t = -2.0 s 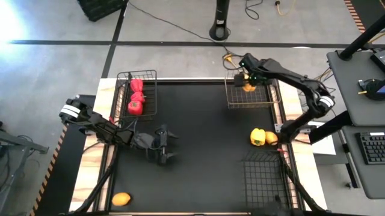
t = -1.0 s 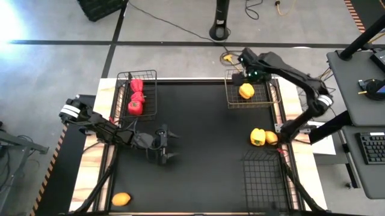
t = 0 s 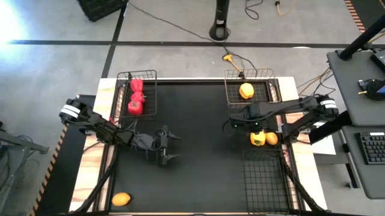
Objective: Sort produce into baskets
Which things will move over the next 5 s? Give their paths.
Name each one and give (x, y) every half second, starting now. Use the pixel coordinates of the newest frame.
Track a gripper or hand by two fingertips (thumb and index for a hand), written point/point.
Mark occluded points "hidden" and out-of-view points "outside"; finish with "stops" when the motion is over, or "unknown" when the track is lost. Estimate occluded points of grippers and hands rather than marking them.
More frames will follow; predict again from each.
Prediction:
yellow bell pepper: (246, 91) (246, 91) (246, 91) (246, 91) (246, 91) (246, 91) (245, 92) (238, 92) stops
yellow bell pepper: (257, 137) (256, 137) (255, 136) (247, 128) (243, 92) (257, 85) (258, 86) (254, 89) (251, 92) stops
brass wire basket: (252, 89) (252, 89) (252, 89) (252, 89) (252, 89) (252, 89) (251, 89) (244, 91) stops
right gripper: (249, 136)/(266, 134) (249, 137)/(264, 135) (248, 137)/(262, 137) (240, 128)/(255, 128) (237, 92)/(250, 93) (251, 86)/(264, 85) (252, 88)/(265, 86) (247, 91)/(261, 89) (243, 92)/(261, 89) (247, 105)/(265, 101) (254, 121)/(270, 116)
bystander's hand: outside outside outside outside outside (21, 4)/(23, 8) (41, 10)/(42, 14) (46, 8)/(46, 13) (48, 6)/(49, 11) stops

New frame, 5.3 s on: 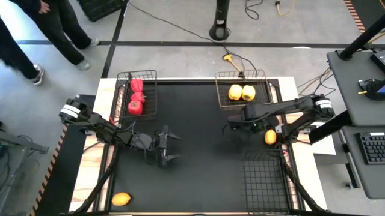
orange citrus fruit: (270, 137) (270, 137) (270, 137) (268, 137) (259, 141) (260, 147) (260, 148) (262, 148) (260, 148) (257, 148) (251, 147)
right gripper: (257, 131)/(273, 125) (260, 134)/(273, 128) (262, 136)/(273, 130) (263, 137)/(273, 131) (251, 137)/(265, 131) (251, 141)/(266, 134) (244, 141)/(265, 135) (242, 139)/(265, 136) (251, 146)/(266, 143) (251, 149)/(263, 146) (245, 148)/(258, 146)

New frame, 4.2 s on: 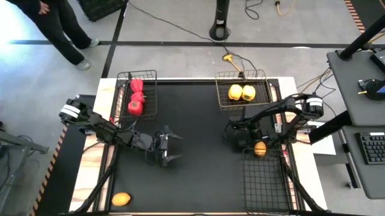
orange citrus fruit: (260, 149) (254, 148) (249, 147) (245, 152) (260, 170) (266, 177) (270, 174) stops
right gripper: (254, 149)/(266, 146) (248, 148)/(261, 146) (243, 147)/(256, 145) (240, 153)/(252, 150) (256, 172)/(266, 166) (261, 179)/(271, 173) (265, 177)/(274, 170) (262, 176)/(273, 168) (259, 175)/(273, 166) (255, 170)/(268, 160) (242, 146)/(260, 139)
bystander's hand: (48, 6)/(49, 11) (49, 5)/(50, 10) (50, 4)/(52, 9) (58, 1)/(58, 6) (69, 0)/(67, 4) (88, 0)/(86, 3) outside outside outside outside outside

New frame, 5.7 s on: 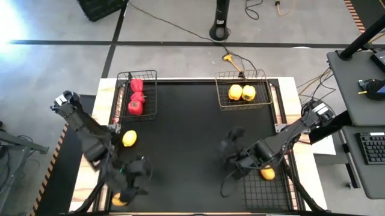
orange citrus fruit: (121, 199) hidden hidden hidden hidden (174, 159) (179, 159) (182, 160) (180, 165) (181, 169) (182, 171)
left gripper: (146, 175)/(148, 193) (131, 185)/(131, 203) (123, 190)/(122, 207) (122, 192)/(121, 206) (143, 176)/(143, 188) (176, 153)/(177, 165) (182, 153)/(181, 165) (185, 154)/(184, 167) (183, 154)/(182, 171) (172, 149)/(171, 164) (168, 146)/(168, 159)
right gripper: (218, 151)/(229, 134) (205, 162)/(208, 146) (198, 165)/(200, 149) (198, 165)/(200, 149) (193, 170)/(195, 155) (183, 177)/(185, 163) (183, 173)/(186, 159) (182, 169)/(185, 156) (180, 171)/(182, 159) (180, 175)/(181, 164) (180, 176)/(181, 165)

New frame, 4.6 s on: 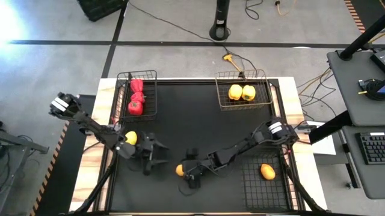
orange citrus fruit: (182, 170) (182, 171) (194, 163) (244, 166) (258, 177) (255, 177) (254, 174) (253, 172) stops
left gripper: (170, 148)/(168, 161) (168, 146)/(167, 158) (169, 144)/(168, 157) (171, 146)/(170, 159) (173, 147)/(172, 161) (174, 147)/(173, 161) (174, 147)/(173, 162) (173, 148)/(172, 163) (168, 147)/(167, 162) (143, 135)/(141, 151) (134, 133)/(135, 149)
right gripper: (180, 176)/(180, 164) (180, 176)/(181, 165) (191, 169)/(192, 157) (240, 171)/(244, 160) (253, 181)/(260, 171) (251, 180)/(258, 171) (245, 174)/(254, 163) (238, 165)/(248, 152) (227, 158)/(238, 142) (202, 158)/(208, 138) (198, 160)/(201, 139)

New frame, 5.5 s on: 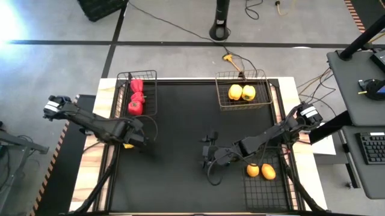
yellow lemon: (129, 140) (127, 142) (126, 148) (123, 157) (121, 165) (120, 169) (121, 169) (122, 170) hidden (156, 165) (171, 160)
left gripper: (129, 134)/(134, 149) (129, 137)/(134, 151) (127, 141)/(133, 155) (126, 149)/(132, 164) (124, 156)/(130, 172) (122, 160)/(128, 176) (120, 161)/(127, 176) (120, 163)/(127, 177) (124, 165)/(129, 179) (152, 159)/(155, 173) (174, 153)/(174, 167)
right gripper: (200, 162)/(200, 141) (200, 162)/(200, 141) (200, 162)/(200, 141) (200, 162)/(200, 141) (200, 162)/(200, 141) (200, 162)/(200, 141) (200, 162)/(200, 141) (200, 162)/(200, 141) (200, 162)/(200, 141) (200, 167)/(200, 147) (204, 175)/(204, 156)

